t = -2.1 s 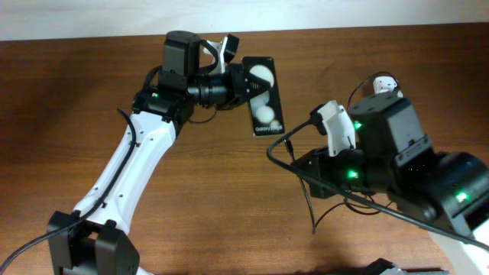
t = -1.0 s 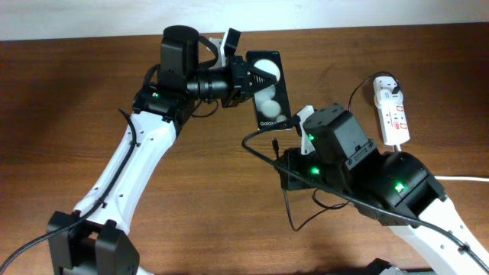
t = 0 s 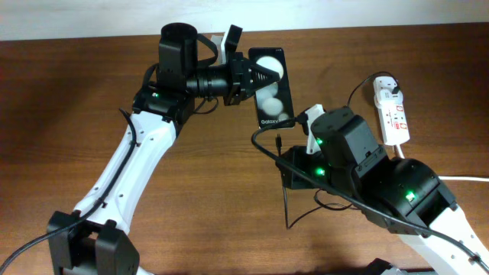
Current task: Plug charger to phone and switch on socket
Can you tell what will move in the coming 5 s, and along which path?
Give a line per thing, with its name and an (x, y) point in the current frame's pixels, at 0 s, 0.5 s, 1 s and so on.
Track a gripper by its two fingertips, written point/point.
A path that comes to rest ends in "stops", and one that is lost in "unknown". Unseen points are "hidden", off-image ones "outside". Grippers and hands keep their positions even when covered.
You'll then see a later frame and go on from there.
black Galaxy phone: (271, 88) (271, 88) (271, 89) (271, 89) (271, 89) (271, 91) (270, 92) (275, 94) (280, 98) (282, 100) (277, 101)
robot's left gripper: (276, 77)/(277, 77) (276, 77)/(277, 77) (276, 78)/(276, 77) (276, 78)/(276, 78) (276, 78)/(277, 78) (276, 80)/(277, 79) (276, 81)/(276, 81) (283, 85)/(283, 85) (295, 96)/(296, 96) (289, 90)/(290, 90) (287, 86)/(287, 86)
robot's right gripper: (279, 161)/(279, 161) (278, 160)/(278, 160) (279, 159)/(279, 159) (278, 158)/(278, 158) (278, 159)/(278, 159) (278, 159)/(278, 159) (277, 159)/(277, 159) (277, 161)/(277, 161) (275, 160)/(290, 159) (287, 161)/(306, 160) (279, 154)/(279, 154)

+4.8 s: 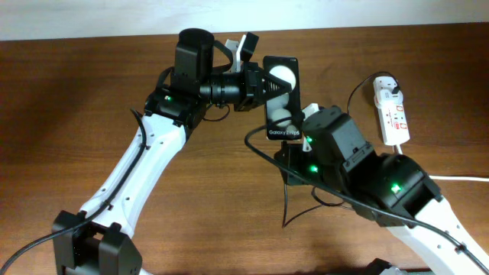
black Galaxy phone: (282, 98) (270, 105) (258, 113) (250, 117) (245, 117) (245, 126) (246, 130) stops
black charger cable: (336, 160) (333, 162) (329, 164) (326, 165) (325, 164) stops
robot's left gripper: (288, 87)/(288, 87) (279, 88)/(280, 88) (270, 102)/(270, 101) (255, 115)/(255, 115) (248, 111)/(249, 110) (248, 119)/(248, 119) (250, 125)/(251, 125) (249, 128)/(258, 125) (244, 128)/(267, 119) (235, 131)/(261, 122) (229, 126)/(257, 122)
robot's right gripper: (277, 157)/(287, 157) (274, 151)/(274, 151) (266, 175)/(305, 172) (272, 175)/(313, 173) stops

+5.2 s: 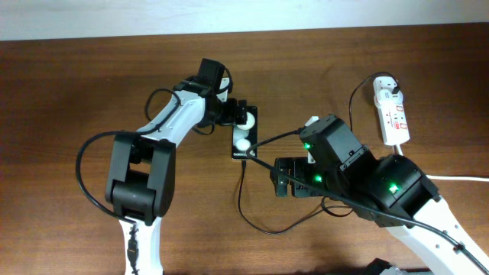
robot's left gripper: (215, 125)/(245, 122) (177, 115)/(213, 111) (136, 126)/(182, 122) (91, 209)/(145, 203) (88, 224)/(142, 217) outside outside outside outside (96, 224)/(140, 213) (98, 224)/(143, 212)
robot's right gripper: (273, 175)/(314, 172) (273, 174)/(315, 172) (273, 174)/(315, 172) (273, 174)/(315, 172) (273, 174)/(315, 172) (273, 174)/(315, 172) (273, 174)/(315, 172) (273, 174)/(315, 172) (274, 166)/(315, 165) (301, 159)/(308, 160) (350, 158)/(390, 175)

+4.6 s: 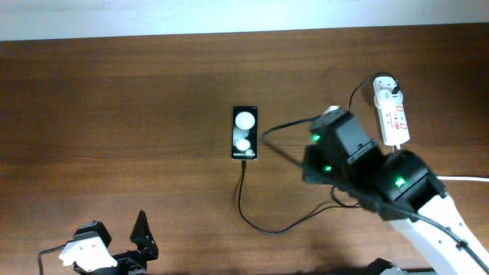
robot's right gripper: (311, 158)/(318, 158) (349, 158)/(392, 176) (352, 156)/(393, 172) (391, 160)/(391, 160) (390, 158)/(390, 158) (385, 149)/(385, 149) (378, 137)/(378, 137) (363, 135)/(364, 135) (352, 127)/(368, 137) (397, 124)/(397, 124) (409, 107)/(409, 107)

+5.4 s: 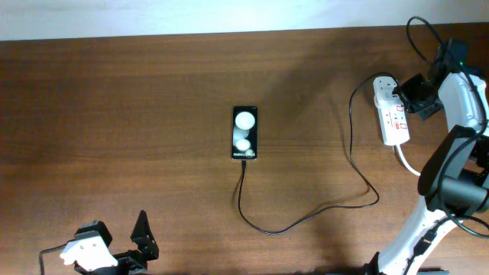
robot's right gripper: (405, 104)/(405, 104) (401, 105)/(401, 105) (398, 107)/(398, 107) (411, 99)/(411, 99) (398, 57)/(398, 58) (369, 117)/(417, 119) (356, 131)/(408, 133) (360, 146)/(413, 148) (367, 180)/(416, 184) (359, 185)/(405, 188) (365, 177)/(407, 183)

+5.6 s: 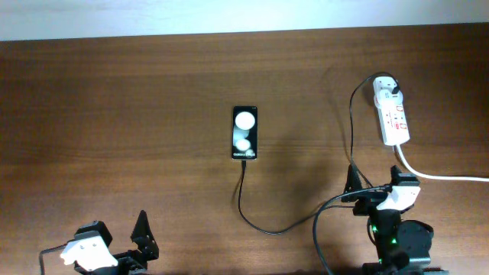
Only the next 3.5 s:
robot's left gripper: (99, 224)/(143, 212) (99, 224)/(143, 212) (99, 224)/(143, 212) (82, 233)/(124, 212) (85, 173)/(133, 164) (123, 174)/(164, 174) stops

